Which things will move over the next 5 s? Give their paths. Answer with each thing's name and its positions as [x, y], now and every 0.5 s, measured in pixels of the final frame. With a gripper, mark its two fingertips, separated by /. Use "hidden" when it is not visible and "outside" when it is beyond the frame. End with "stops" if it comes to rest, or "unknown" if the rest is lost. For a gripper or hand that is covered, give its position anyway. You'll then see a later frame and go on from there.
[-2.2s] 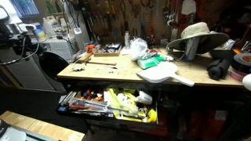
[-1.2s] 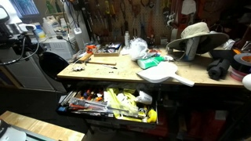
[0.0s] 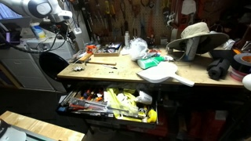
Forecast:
gripper: [75, 43]/[67, 39] [86, 43]/[80, 39] [89, 43]/[83, 39] [95, 43]/[90, 38] [101, 48]/[96, 43] [102, 51]/[99, 47] [102, 51]/[100, 49] [102, 52]/[101, 50] stops

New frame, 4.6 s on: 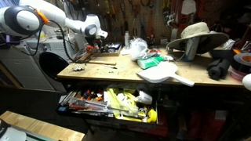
small orange-handled screwdriver: [101, 49] [100, 47] [102, 48] [103, 49] [107, 51] [110, 54] [113, 55] [116, 58] [118, 59] [119, 61] [120, 63]
gripper: [103, 52]/[102, 51] [102, 50]/[102, 49] [100, 48]/[100, 48] [95, 48]/[95, 48] [105, 53]/[106, 52] [111, 54]/[112, 54] [111, 56]/[112, 55] [115, 57]/[116, 57] [118, 58]/[119, 58] [120, 60]/[121, 60] [119, 61]/[123, 60]

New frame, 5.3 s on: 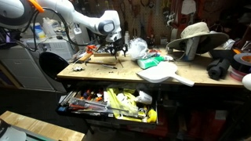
gripper: [117, 59]/[125, 57] [114, 57]/[123, 52] [113, 59]/[119, 54] [115, 56]/[117, 52] [118, 50]/[115, 48] [119, 50]/[113, 49] [118, 50]/[112, 49] [119, 51]/[110, 53] [121, 53]/[110, 57] stops

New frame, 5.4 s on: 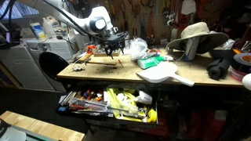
small orange-handled screwdriver: [120, 63] [120, 63] [120, 63] [120, 63] [120, 63] [120, 63] [120, 63] [120, 52] [119, 33] [109, 16] [106, 8]
gripper: [123, 54]/[114, 59] [124, 56]/[115, 60] [122, 59]/[117, 61] [121, 60]/[117, 62] [122, 60]/[118, 62] [122, 61]/[119, 62] [121, 61]/[119, 62] [122, 54]/[121, 55] [120, 30]/[119, 31] [108, 10]/[106, 11] outside

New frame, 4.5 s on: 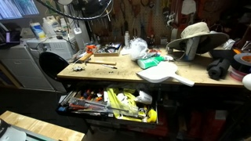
small orange-handled screwdriver: [108, 15] [106, 8] hidden hidden hidden hidden hidden hidden hidden hidden hidden
gripper: [107, 9]/[106, 10] outside outside outside outside outside outside outside outside stops

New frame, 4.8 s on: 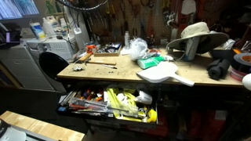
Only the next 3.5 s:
gripper: outside outside outside outside outside outside outside [104, 6]/[90, 11]

